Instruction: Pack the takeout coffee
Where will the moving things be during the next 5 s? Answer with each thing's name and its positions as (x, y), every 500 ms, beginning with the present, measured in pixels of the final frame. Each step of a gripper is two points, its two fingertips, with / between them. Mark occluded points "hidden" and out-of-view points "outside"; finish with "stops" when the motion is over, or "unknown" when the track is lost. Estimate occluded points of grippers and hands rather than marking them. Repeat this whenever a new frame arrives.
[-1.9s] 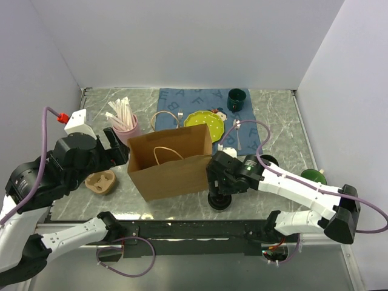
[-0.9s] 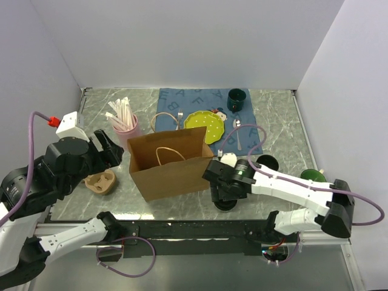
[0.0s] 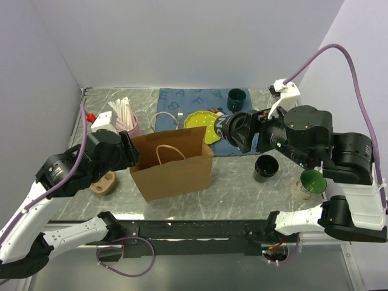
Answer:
black lidded coffee cup: (230, 127) (195, 137) (187, 151) (186, 169) (186, 173) (186, 174) (186, 177) hidden hidden hidden hidden
brown paper bag: (171, 164) (171, 164) (171, 165) (169, 171) (169, 172) (171, 173) (185, 178) (186, 180) (185, 181) (185, 182) (184, 185)
robot's left gripper: (125, 156)/(138, 153) (130, 152)/(144, 149) (130, 154)/(145, 150) (123, 155)/(134, 153) (124, 159)/(135, 157) (129, 159)/(130, 159) (145, 160)/(145, 160) (147, 164)/(147, 164) (137, 170)/(147, 173) (146, 172)/(146, 172) (149, 175)/(149, 175)
robot's right gripper: (230, 132)/(251, 126) (193, 144)/(207, 128) (189, 157)/(200, 139) (188, 176)/(198, 158) (188, 178)/(200, 160) (188, 178)/(199, 161) (191, 182)/(199, 163) (197, 191)/(202, 171) (197, 191)/(203, 171) (192, 188)/(197, 168) (191, 194)/(194, 175)

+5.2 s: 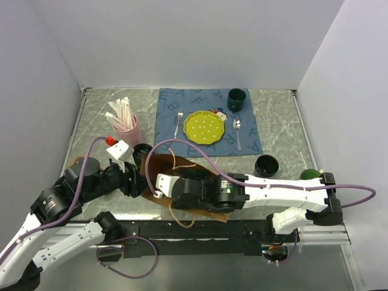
robot's left gripper: (143, 170)/(153, 179) (131, 169)/(142, 175) (142, 180)/(147, 182) (153, 173)/(153, 173) (146, 176)/(150, 178) (150, 178)/(150, 178) (149, 184)/(149, 184) (148, 186)/(148, 186) stops
robot's right gripper: (191, 193)/(195, 174) (199, 195)/(203, 176) (206, 193)/(211, 175) (204, 181)/(212, 165) (204, 187)/(211, 171) (203, 187)/(207, 170) (205, 189)/(207, 172) (203, 187)/(204, 170) (199, 183)/(199, 167) (191, 180)/(191, 163) (201, 180)/(200, 163)

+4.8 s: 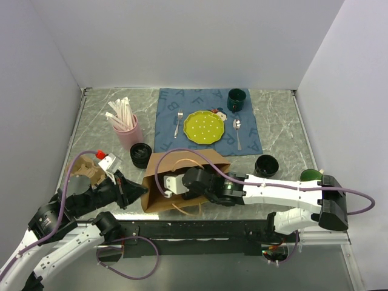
robot's right gripper: (197, 178)/(196, 162) (199, 180)/(198, 164) (199, 180)/(198, 164) (196, 179)/(195, 163) (193, 178)/(193, 162) (191, 177)/(191, 161) (191, 176)/(191, 160) (190, 175)/(191, 159) (190, 177)/(192, 158) (193, 176)/(195, 155) (196, 175)/(199, 155)

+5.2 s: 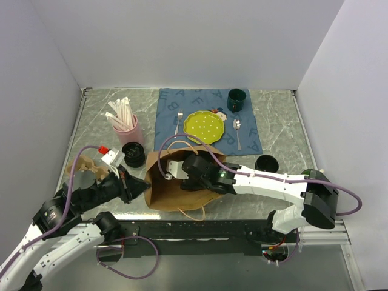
brown paper bag: (184, 178) (186, 178) (189, 178) (190, 175) (191, 178) (192, 176) (191, 174) stops
robot's left gripper: (150, 184)/(150, 184) (152, 182)/(152, 182) (153, 180)/(153, 180) (154, 177)/(154, 177) (152, 177)/(152, 177) (152, 172)/(154, 172) (140, 160)/(149, 160) (120, 131)/(144, 129) (99, 110)/(118, 100) (112, 114)/(118, 108) (110, 120)/(116, 113)
robot's right gripper: (198, 175)/(201, 155) (201, 177)/(204, 156) (205, 179)/(208, 157) (205, 174)/(209, 152) (205, 176)/(209, 154) (201, 173)/(205, 155) (199, 158)/(207, 142) (192, 125)/(209, 108) (216, 160)/(231, 141) (225, 161)/(241, 142) (225, 159)/(242, 140)

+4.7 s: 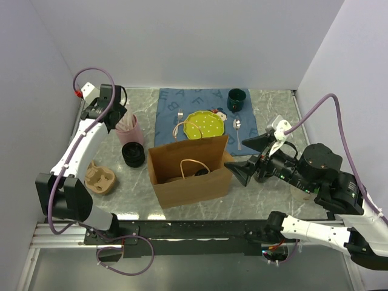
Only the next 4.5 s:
white wrapped straw: (127, 118) (127, 118) (127, 117) (127, 114) (129, 111) (135, 119) (148, 143) hidden hidden hidden
robot's left gripper: (111, 119)/(118, 112) (111, 120)/(116, 114) (111, 113)/(111, 112) (100, 101)/(101, 100) (87, 75)/(88, 74) (105, 113)/(105, 113) (130, 130)/(131, 130) (123, 137)/(139, 136) (113, 151)/(130, 155) (115, 152)/(132, 156)
robot's right gripper: (223, 161)/(239, 141) (227, 157)/(245, 139) (228, 156)/(246, 138) (229, 156)/(247, 137) (230, 156)/(248, 137) (235, 156)/(253, 137) (237, 158)/(255, 141) (239, 161)/(258, 150) (237, 161)/(257, 161) (247, 164)/(266, 165)

